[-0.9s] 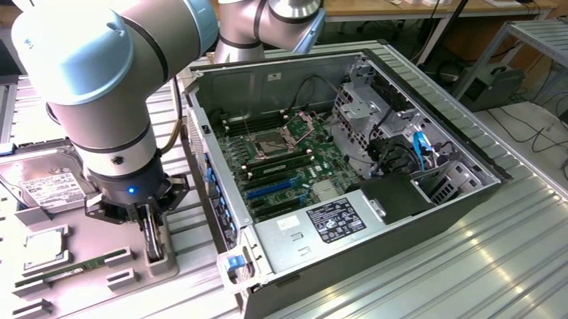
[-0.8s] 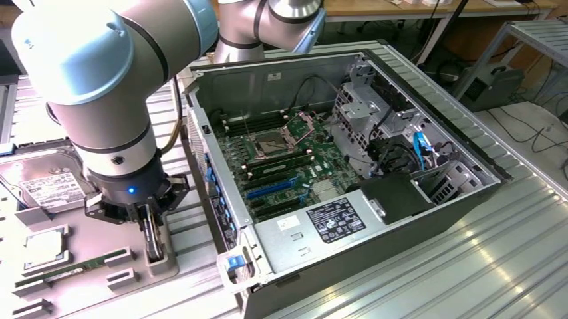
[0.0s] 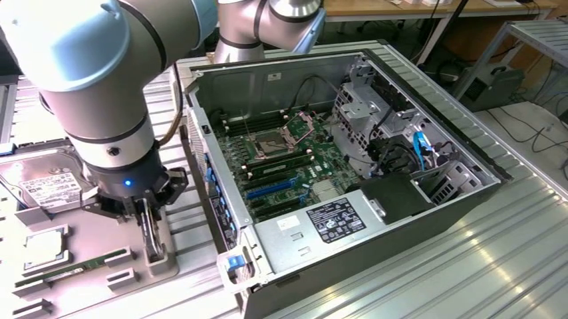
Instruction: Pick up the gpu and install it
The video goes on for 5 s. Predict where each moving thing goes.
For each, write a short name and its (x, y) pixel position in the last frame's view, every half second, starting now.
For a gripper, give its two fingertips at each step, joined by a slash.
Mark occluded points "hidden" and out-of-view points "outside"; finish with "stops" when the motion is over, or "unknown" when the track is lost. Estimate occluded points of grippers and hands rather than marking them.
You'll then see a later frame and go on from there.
graphics card: (148, 219) (145, 211) (142, 203) (139, 195) (135, 187) (131, 175) (126, 162) (120, 147) (114, 131) (110, 123) (115, 122)
gripper: (157, 217)/(145, 220) (155, 210)/(142, 213) (153, 205)/(140, 209) (150, 198)/(137, 201) (147, 189)/(133, 192) (143, 177)/(128, 181) (138, 163)/(121, 167) (133, 151)/(116, 155) (128, 136)/(110, 140) (125, 127)/(105, 130) (126, 126)/(107, 129)

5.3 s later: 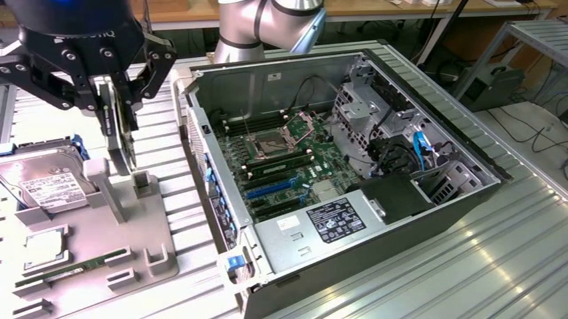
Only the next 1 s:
graphics card: (118, 121) (129, 119) (136, 117)
gripper: (131, 125)/(112, 128) (141, 123)/(123, 126) (151, 121)/(133, 124)

